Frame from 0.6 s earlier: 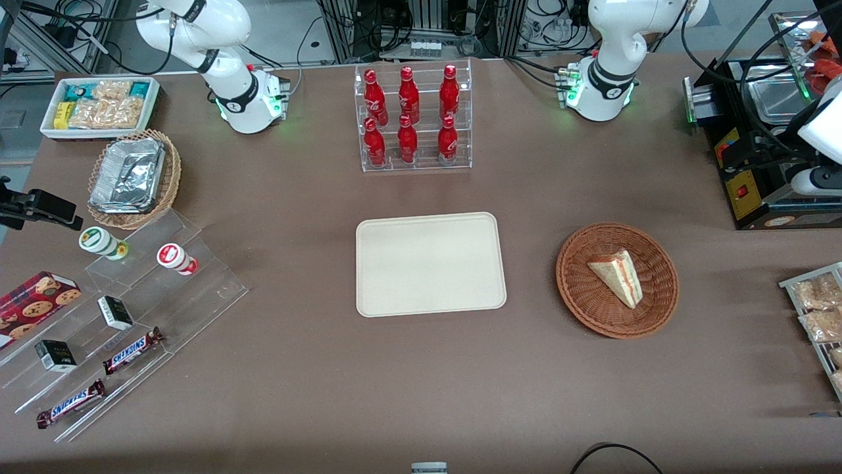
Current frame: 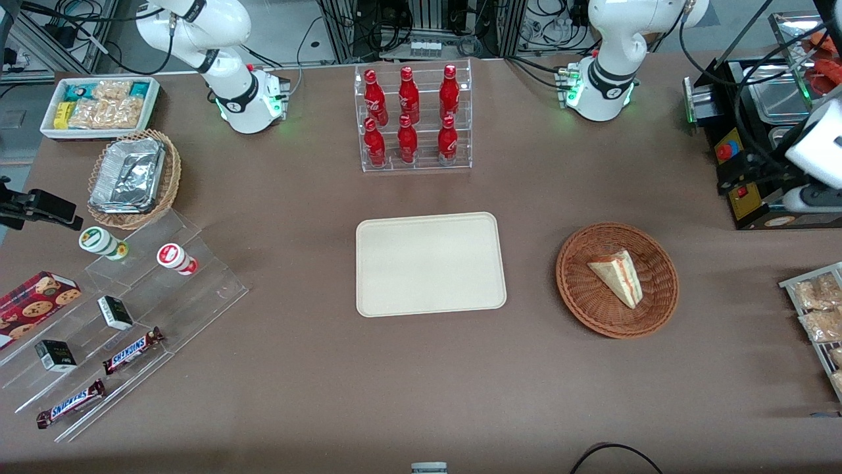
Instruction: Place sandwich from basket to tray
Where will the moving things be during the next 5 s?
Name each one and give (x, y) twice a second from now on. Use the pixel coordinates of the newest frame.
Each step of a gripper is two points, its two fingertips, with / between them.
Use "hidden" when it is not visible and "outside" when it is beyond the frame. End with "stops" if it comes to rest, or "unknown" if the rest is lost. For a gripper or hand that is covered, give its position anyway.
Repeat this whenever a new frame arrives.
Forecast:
wrapped triangular sandwich: (618, 276) (618, 276) (618, 276) (618, 276) (618, 276) (623, 277) (625, 278) (554, 270) (474, 269) (434, 264) (425, 261)
gripper: (721, 190)/(780, 190) (659, 245)/(703, 232) (625, 259)/(657, 240) (614, 265)/(643, 247) (605, 275)/(632, 258) (613, 275)/(625, 266) (634, 266)/(639, 262) (562, 248)/(569, 245) (459, 250)/(467, 249) (429, 248)/(435, 247) (422, 247)/(429, 247)

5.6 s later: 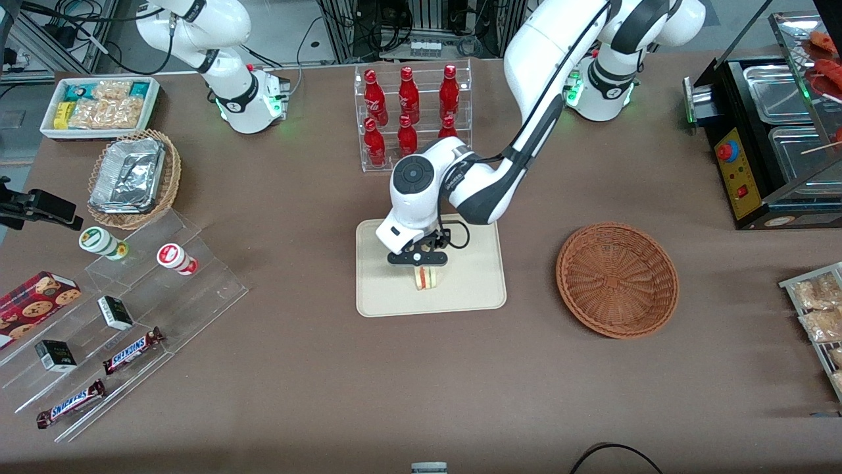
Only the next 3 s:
gripper: (410, 250)/(432, 250) (435, 233)/(478, 228) (526, 225)/(575, 213) (593, 223)/(646, 211) (645, 211)/(700, 202) (678, 203)/(731, 199) (670, 180)/(725, 178)

